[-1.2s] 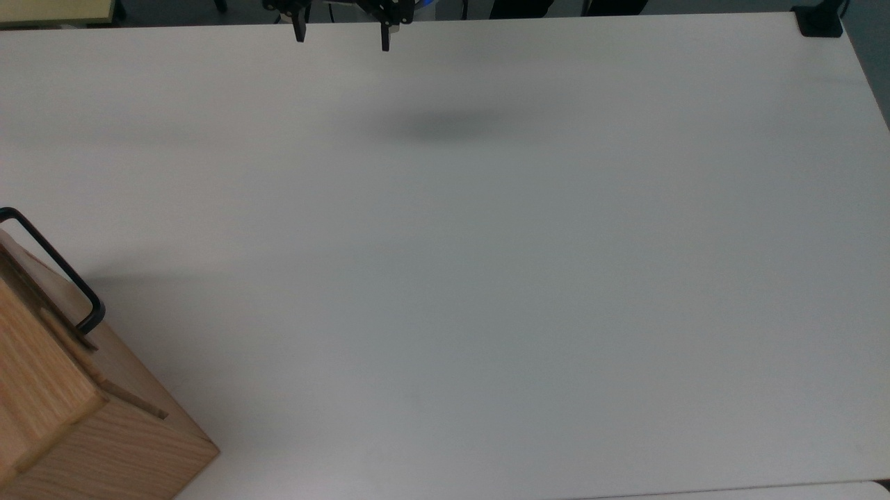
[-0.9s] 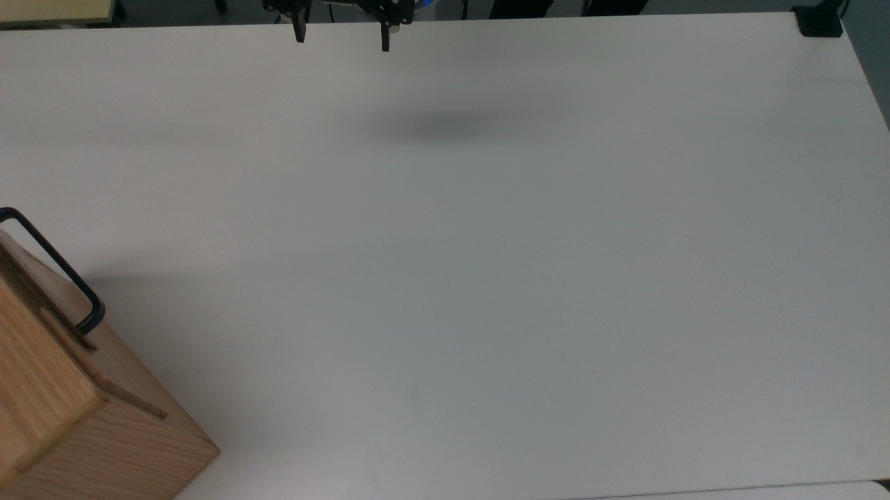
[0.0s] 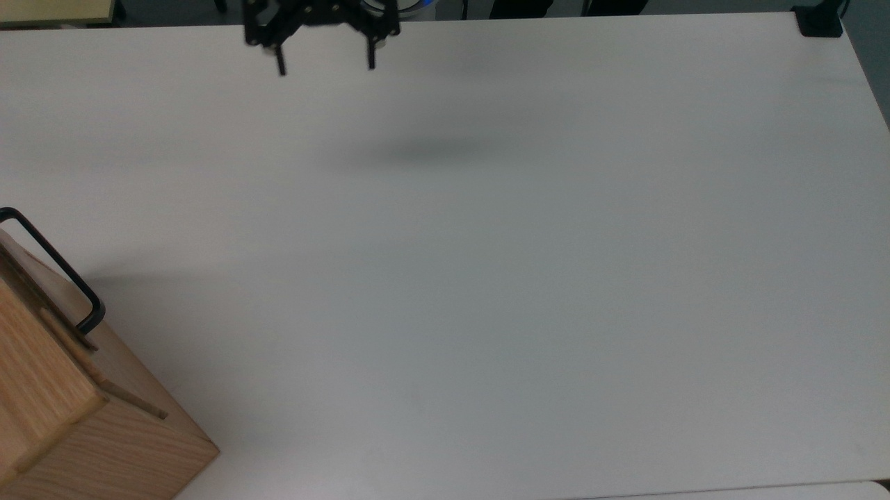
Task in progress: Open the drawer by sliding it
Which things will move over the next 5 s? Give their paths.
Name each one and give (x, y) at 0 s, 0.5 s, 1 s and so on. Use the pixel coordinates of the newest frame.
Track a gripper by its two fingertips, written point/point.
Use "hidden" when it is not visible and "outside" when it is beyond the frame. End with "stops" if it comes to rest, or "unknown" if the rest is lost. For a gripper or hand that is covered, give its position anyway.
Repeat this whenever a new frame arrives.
wooden drawer with black handle: (31, 322) (31, 322) (31, 322) (31, 322) (31, 322) (31, 322) (33, 320) (50, 303) (90, 268) (112, 255) (120, 251)
gripper: (287, 69)/(368, 64) (171, 148)/(261, 147) (91, 213)/(181, 211) (45, 263)/(124, 261) (35, 264)/(98, 262) (45, 271)/(82, 268) (50, 272)/(66, 271) (83, 252)/(98, 251) (161, 200)/(174, 200) (198, 187)/(209, 187) (207, 188)/(220, 188)

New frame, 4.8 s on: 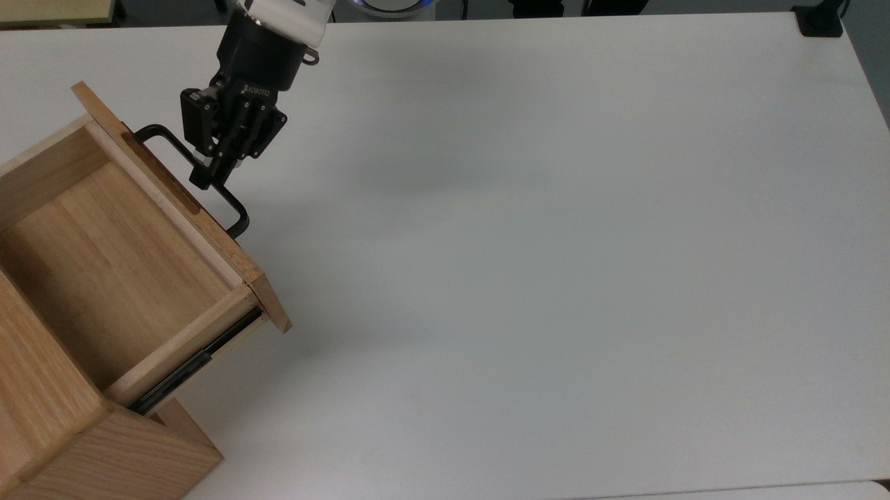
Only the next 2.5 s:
gripper: (201, 187)/(212, 187) (218, 188)/(254, 188) (217, 159)/(283, 164) (316, 94)/(396, 89) (340, 36)/(419, 35) (339, 56)/(415, 59)

